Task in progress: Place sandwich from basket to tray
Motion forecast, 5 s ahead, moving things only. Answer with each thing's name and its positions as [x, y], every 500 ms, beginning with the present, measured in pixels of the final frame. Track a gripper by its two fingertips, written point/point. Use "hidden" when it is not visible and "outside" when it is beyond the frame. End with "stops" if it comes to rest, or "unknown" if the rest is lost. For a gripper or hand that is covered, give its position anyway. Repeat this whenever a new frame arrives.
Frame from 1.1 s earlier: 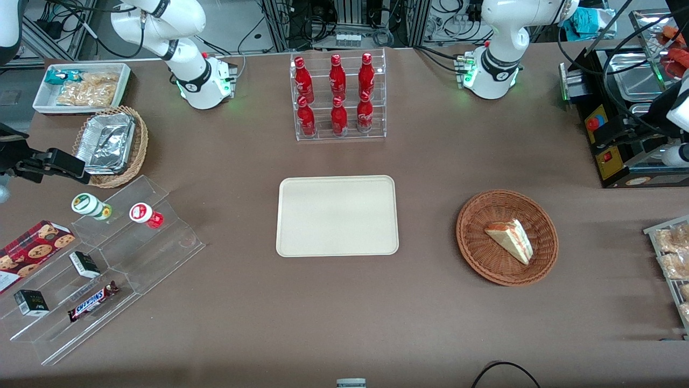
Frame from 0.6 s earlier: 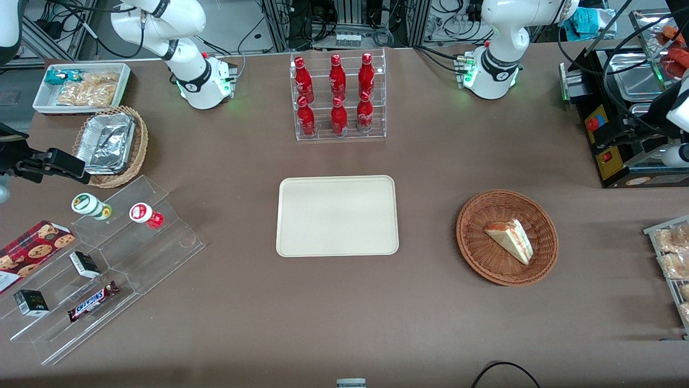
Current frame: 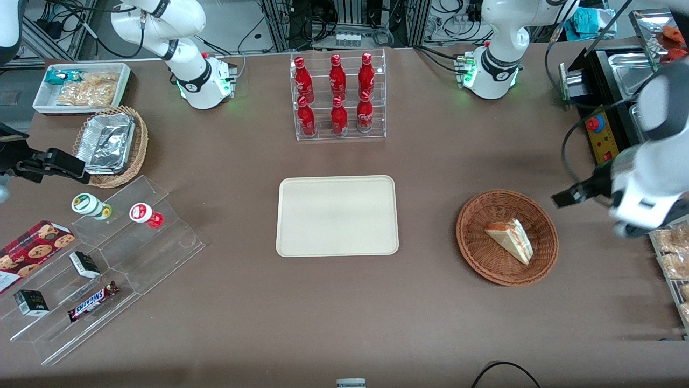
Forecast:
triangular sandwich: [511, 238] [511, 238] [511, 238] [510, 239] [489, 232] [438, 223] [378, 223] [347, 222] stops
gripper: [554, 200]/[589, 184] [517, 240]/[540, 218] [502, 243]/[521, 221] [502, 238]/[512, 226] [496, 231]/[502, 224] [422, 214]/[431, 209] [355, 213]/[365, 211] [338, 210]/[349, 209] [328, 211]/[354, 208] [391, 204]/[428, 199] [475, 184]/[515, 179]

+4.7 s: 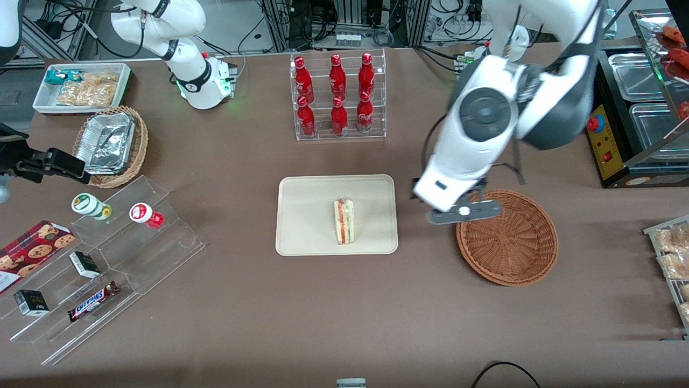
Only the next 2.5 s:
gripper: [423, 199]/[461, 194] [507, 176]/[548, 170] [560, 169]/[602, 161] [564, 168]/[607, 161] [579, 154]/[623, 146] [579, 151]/[624, 143]

